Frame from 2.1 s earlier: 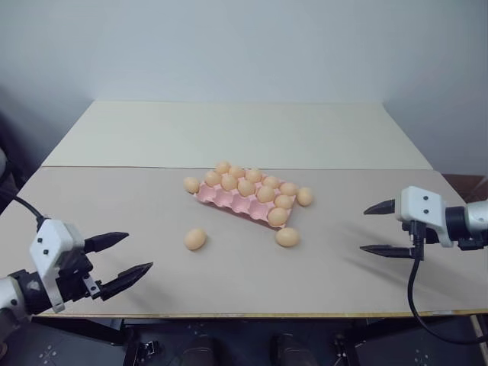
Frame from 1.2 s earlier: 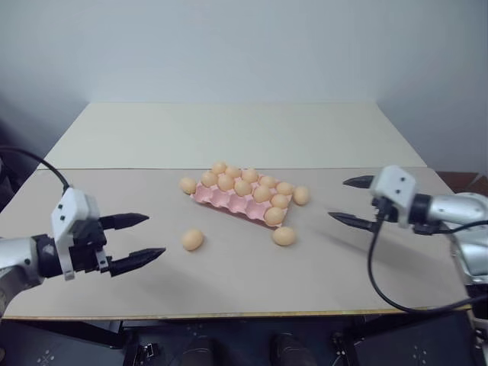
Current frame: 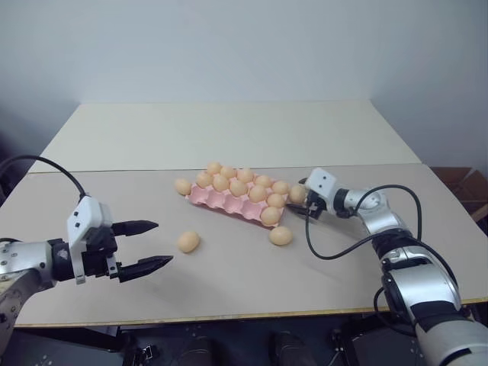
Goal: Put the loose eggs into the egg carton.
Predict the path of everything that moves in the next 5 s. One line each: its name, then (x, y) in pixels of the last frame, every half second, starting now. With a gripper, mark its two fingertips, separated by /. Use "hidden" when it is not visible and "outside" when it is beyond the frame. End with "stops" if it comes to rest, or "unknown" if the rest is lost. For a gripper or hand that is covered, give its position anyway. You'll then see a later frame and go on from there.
brown egg: (298, 194) (296, 194) (310, 181) (249, 191) (251, 199) (254, 207) stops
brown egg: (281, 236) (278, 235) (275, 236) (280, 236) (282, 237) (284, 237) (283, 237) (285, 237) (285, 238) (285, 238) (291, 231)
right gripper: (298, 182)/(286, 204) (297, 187)/(288, 202) (313, 172)/(302, 191) (252, 181)/(243, 203) (275, 196)/(265, 221) (304, 212)/(295, 243) (338, 237)/(333, 274) (331, 226)/(322, 262) (292, 218)/(280, 247) (285, 224)/(276, 246) (290, 221)/(282, 239)

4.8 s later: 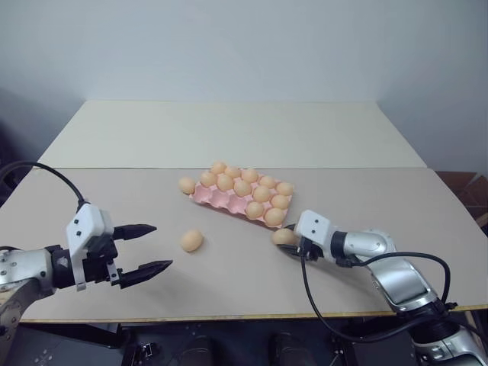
brown egg: (284, 238) (302, 222) (261, 207) (233, 198) (234, 202) (233, 201) (235, 202) (237, 202) stops
brown egg: (191, 240) (189, 241) (189, 241) (187, 242) (190, 242) (189, 241) (191, 241) (193, 240) (192, 238) (190, 221) (204, 198)
left gripper: (157, 228)/(173, 262) (154, 227)/(171, 260) (152, 233)/(170, 265) (151, 237)/(170, 268) (145, 239)/(164, 268) (128, 245)/(149, 270) (152, 232)/(174, 255) (181, 227)/(199, 248) (189, 228)/(206, 244) (188, 214)/(205, 226) (202, 190)/(218, 202)
right gripper: (283, 228)/(275, 245) (300, 211)/(292, 230) (260, 196)/(253, 215) (236, 181)/(227, 204) (261, 182)/(249, 215) (300, 216)/(292, 253) (303, 217)/(292, 252) (305, 213)/(292, 247) (308, 210)/(293, 242) (308, 207)/(292, 239) (305, 208)/(289, 240)

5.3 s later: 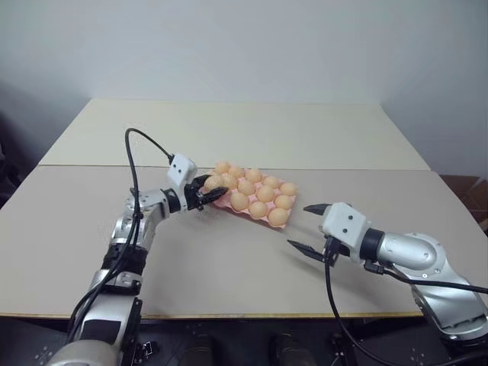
brown egg: (214, 184) (219, 197) (220, 197) (222, 197) stops
brown egg: hidden hidden (189, 185) (191, 185) (190, 185) (191, 185) (190, 184) (184, 191) (179, 193) (184, 189) (186, 186)
left gripper: (212, 175)/(229, 188) (193, 180)/(213, 197) (150, 188)/(175, 203) (146, 180)/(173, 189) (169, 163)/(194, 169) (181, 168)/(204, 175) (185, 169)/(208, 176) (182, 172)/(205, 179) (171, 182)/(194, 190) (170, 184)/(194, 192) (179, 175)/(201, 183)

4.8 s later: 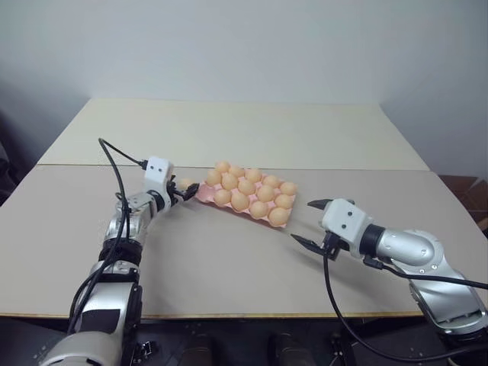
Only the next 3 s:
brown egg: (185, 187) (188, 185) (185, 184) (176, 175) (203, 185) (205, 191) (206, 191)
left gripper: (175, 175)/(199, 184) (184, 175)/(204, 182) (185, 175)/(200, 180) (179, 166)/(194, 172) (204, 171)/(219, 180) (189, 170)/(210, 186) (148, 195)/(167, 220)
right gripper: (307, 204)/(291, 234) (307, 205)/(291, 235) (308, 204)/(291, 234) (309, 204)/(292, 235) (311, 205)/(293, 236) (317, 207)/(299, 237) (343, 208)/(325, 240)

